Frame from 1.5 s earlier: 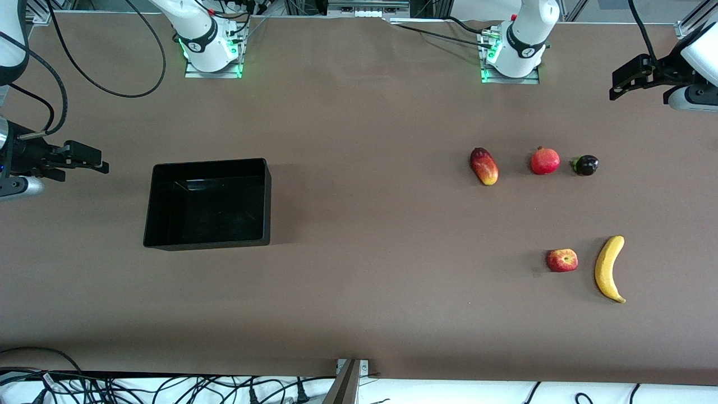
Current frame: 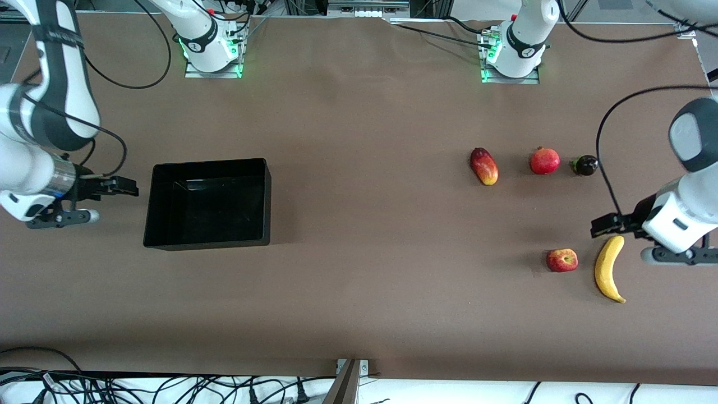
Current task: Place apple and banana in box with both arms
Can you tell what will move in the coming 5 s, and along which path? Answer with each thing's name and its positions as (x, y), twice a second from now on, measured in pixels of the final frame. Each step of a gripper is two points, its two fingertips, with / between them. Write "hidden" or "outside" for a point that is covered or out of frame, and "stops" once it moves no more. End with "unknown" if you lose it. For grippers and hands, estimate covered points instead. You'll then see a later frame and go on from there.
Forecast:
black box: (208, 204) (206, 204) (204, 204) (211, 211) (256, 209) (334, 207) (392, 204) (401, 205) (412, 207) stops
red-yellow apple: (562, 260) (562, 260) (562, 260) (562, 260) (561, 259) (541, 248) (495, 228) (473, 216) (475, 213) (434, 205) (411, 204)
robot's left gripper: (592, 236)/(632, 237) (567, 275)/(601, 276) (554, 275)/(586, 276) (543, 269)/(573, 269) (547, 270)/(567, 270) (540, 260)/(561, 258) (472, 239)/(492, 232) (462, 233)/(482, 223) (472, 230)/(494, 222) (426, 219)/(445, 208) (403, 218)/(420, 207)
robot's right gripper: (101, 196)/(135, 192) (128, 198)/(157, 196) (150, 191)/(162, 191) (153, 194)/(154, 194) (193, 198)/(194, 198) (278, 190)/(279, 190) (341, 188)/(343, 188) (347, 189)/(348, 188) (352, 191)/(353, 191) (353, 190)/(356, 190) (320, 199)/(346, 199)

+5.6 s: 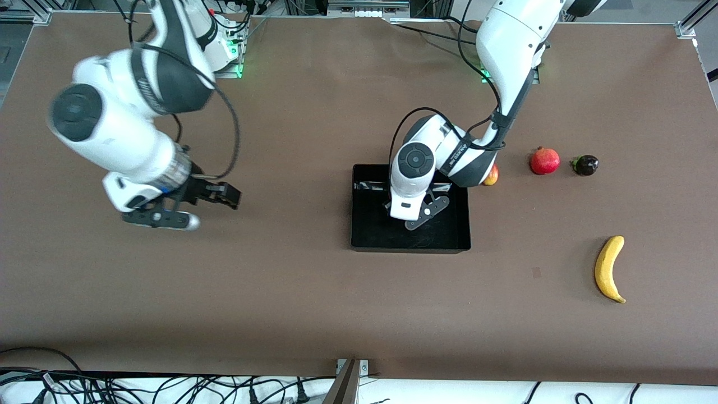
yellow banana: (608, 269) (608, 269) (608, 269) (608, 269) (608, 269) (608, 269) (608, 269) (608, 269) (608, 269) (611, 266) (579, 244)
robot's left gripper: (394, 208)/(410, 197) (381, 194)/(398, 186) (380, 191)/(398, 186) (379, 193)/(402, 187) (397, 193)/(428, 182) (502, 218)/(538, 212) (583, 247)/(620, 250) (590, 265)/(624, 273) (586, 268)/(618, 276) (598, 267)/(612, 270) (581, 244)/(593, 245)
robot's right gripper: (196, 201)/(233, 205) (121, 163)/(160, 167) (95, 148)/(135, 151) (86, 140)/(128, 141) (82, 141)/(125, 141) (75, 139)/(119, 139) stops

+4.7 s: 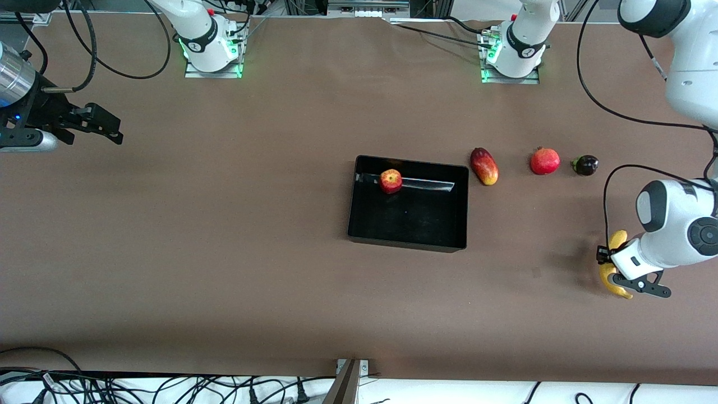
yellow banana: (613, 265) (564, 235) (482, 209) (434, 196) (426, 197) hidden (425, 206) stops
robot's left gripper: (601, 261)/(613, 264) (555, 238)/(567, 239) (468, 221)/(480, 217) (426, 207)/(437, 203) (415, 207)/(426, 204) (413, 210)/(424, 209) (412, 211)/(423, 210) (410, 212)/(424, 211) (413, 212)/(443, 209) (459, 189)/(497, 186) (557, 151)/(602, 150)

